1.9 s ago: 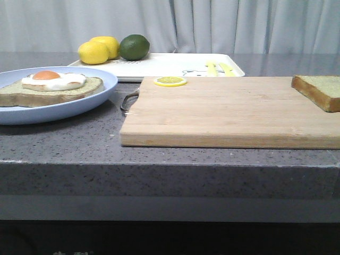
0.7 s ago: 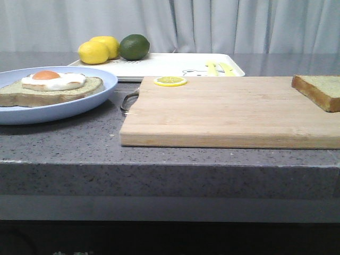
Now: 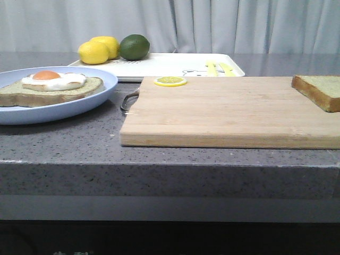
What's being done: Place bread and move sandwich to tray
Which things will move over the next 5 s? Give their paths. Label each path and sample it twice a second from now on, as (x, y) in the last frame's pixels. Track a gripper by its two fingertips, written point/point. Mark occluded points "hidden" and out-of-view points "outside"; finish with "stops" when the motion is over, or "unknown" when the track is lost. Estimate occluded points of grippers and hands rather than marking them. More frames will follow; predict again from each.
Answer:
plain bread slice: (334, 93) (334, 93) (334, 93) (334, 93) (334, 93) (334, 93) (334, 93) (333, 93) (332, 92) (334, 35) (200, 25)

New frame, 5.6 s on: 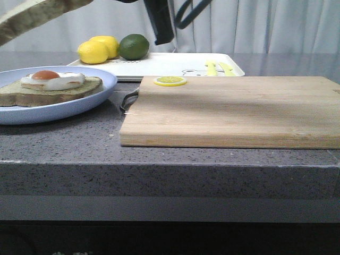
plain bread slice: (40, 14) (22, 37) (33, 57) (39, 62) (44, 66) (47, 70) stops
robot's right gripper: outside (72, 21)/(75, 28) (84, 35)/(86, 42) (81, 28)/(89, 49) (75, 36)/(92, 62) (144, 33)/(166, 51) outside outside outside outside outside

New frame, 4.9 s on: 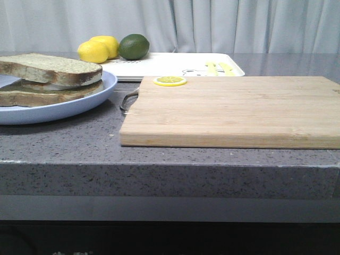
plain bread slice: (47, 70) (47, 70) (48, 67) (81, 31) (110, 18) (127, 40) (131, 46) stops
light blue plate: (40, 96) (40, 96) (40, 93) (74, 55) (104, 40) (124, 58) (126, 63) stops
bread slice topped with egg: (49, 92) (49, 92) (50, 91) (83, 53) (111, 38) (129, 56) (133, 61) stops
fried egg: (53, 81) (53, 81) (53, 80) (86, 43) (114, 29) (131, 49) (135, 55) stops
robot's left gripper: outside outside outside outside (65, 23)/(66, 22) (76, 54)/(77, 53) (75, 55)/(84, 45) outside outside outside outside

